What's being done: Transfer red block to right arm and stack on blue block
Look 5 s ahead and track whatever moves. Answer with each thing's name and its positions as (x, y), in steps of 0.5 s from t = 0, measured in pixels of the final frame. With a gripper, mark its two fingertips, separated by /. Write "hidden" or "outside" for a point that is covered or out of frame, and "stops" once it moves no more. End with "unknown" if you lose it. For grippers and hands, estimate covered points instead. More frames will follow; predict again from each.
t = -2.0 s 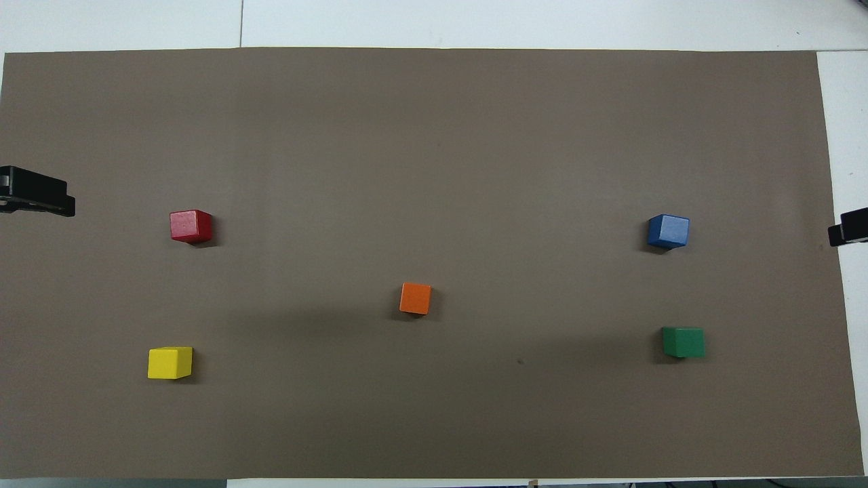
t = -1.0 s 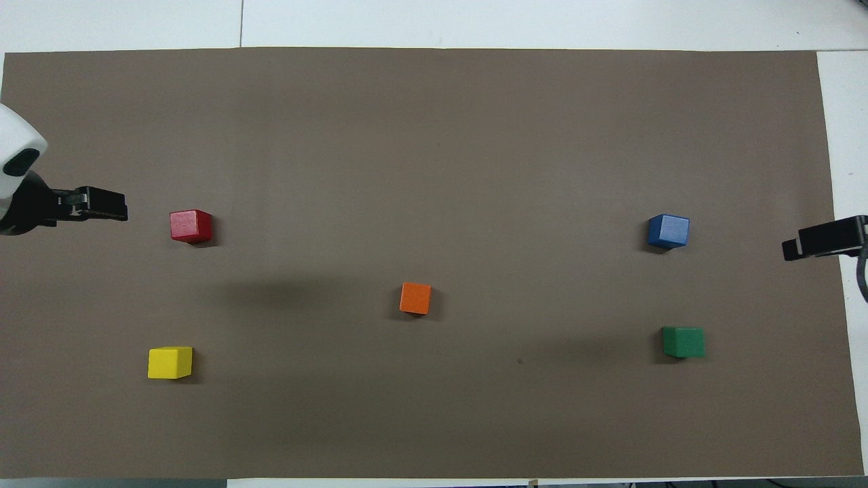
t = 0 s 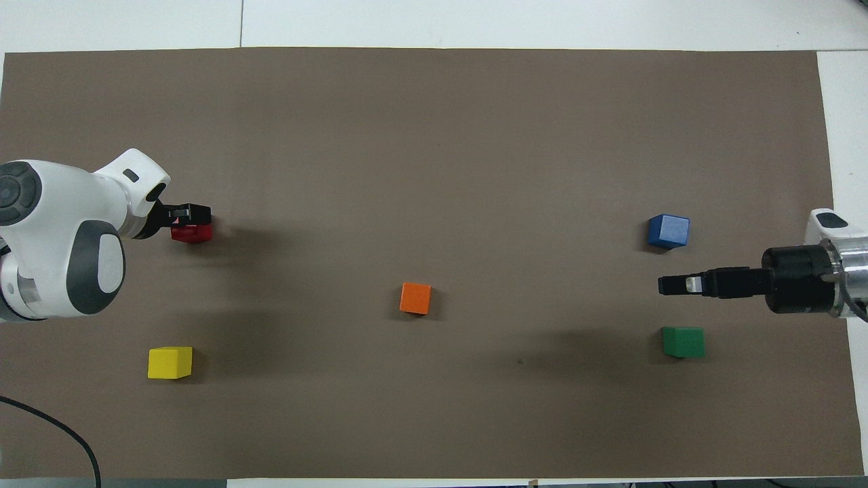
red block: (191, 226) (193, 226) (183, 230) (292, 258) (376, 273) (437, 304) (452, 324) (447, 331) (446, 331) (441, 329) (427, 313)
robot's left gripper: (202, 216)/(153, 221) (211, 222)/(180, 227) (204, 217)/(176, 235) (316, 244)/(292, 281) (403, 244)/(401, 291) (438, 281)/(441, 327) (447, 306)/(452, 351) (445, 308)/(449, 353) (443, 308)/(447, 353) (442, 301)/(449, 382) (326, 258)/(310, 339)
robot's right gripper: (659, 285)/(661, 286) (582, 293)/(608, 292) (507, 303)/(555, 299) (473, 315)/(532, 311) (443, 334)/(506, 331) (432, 330)/(494, 329) (413, 330)/(477, 331) (409, 331)/(465, 332) (414, 326)/(454, 326) (409, 319)/(443, 319) (400, 305)/(431, 305)

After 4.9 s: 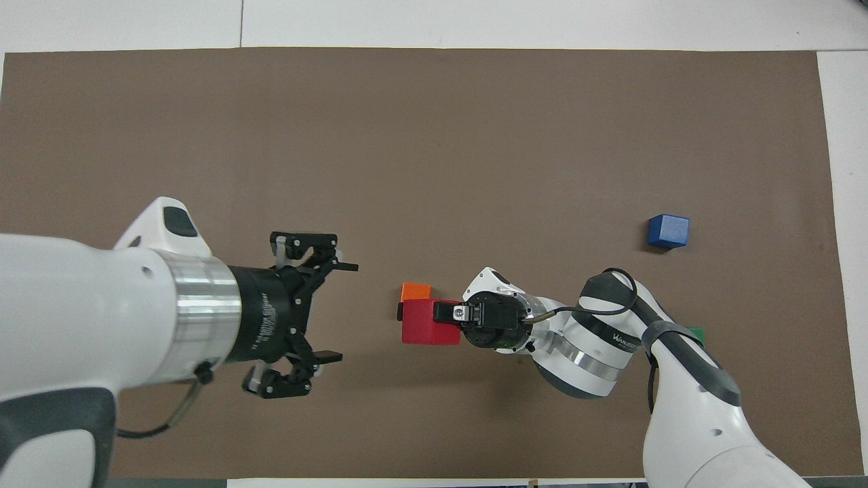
red block: (430, 321) (410, 264) (407, 220) (414, 213) (457, 228) (546, 231) (658, 233) (686, 234) (686, 227) (679, 223) (677, 222)
robot's left gripper: (353, 270)/(342, 353) (177, 214)/(135, 272) (96, 198)/(22, 230) (116, 227)/(39, 249) (106, 232)/(28, 246) (108, 226)/(28, 238) (97, 228)/(14, 241) (110, 199)/(30, 211) (115, 202)/(37, 213) (101, 203)/(24, 216) (115, 211)/(41, 223)
robot's right gripper: (404, 311)/(437, 311) (384, 253)/(408, 248) (382, 207)/(394, 192) (394, 205)/(387, 188) (453, 222)/(429, 210) (571, 222)/(542, 216) (674, 222)/(640, 219) (705, 229)/(673, 225) (697, 219)/(667, 215) stops

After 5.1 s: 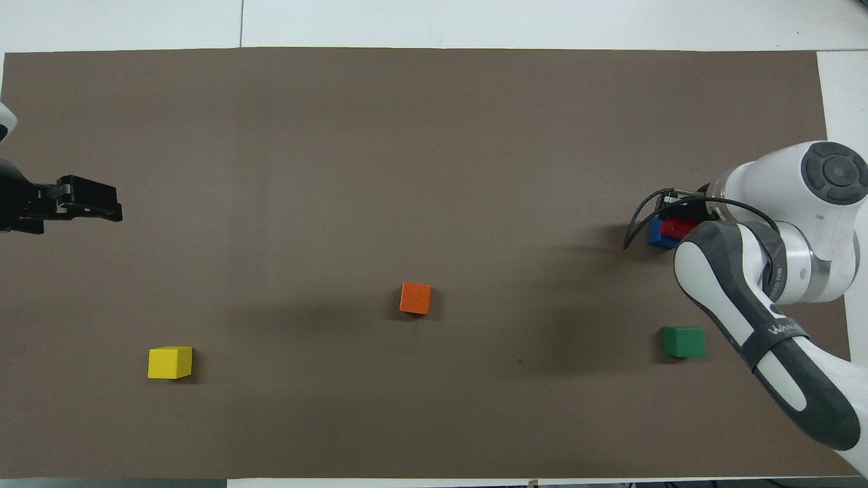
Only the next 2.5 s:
robot's right gripper: (692, 219)/(664, 212) (689, 220)/(661, 212) (701, 223)/(654, 209) (710, 213)/(660, 201) (773, 195)/(711, 188) (844, 224)/(768, 220)

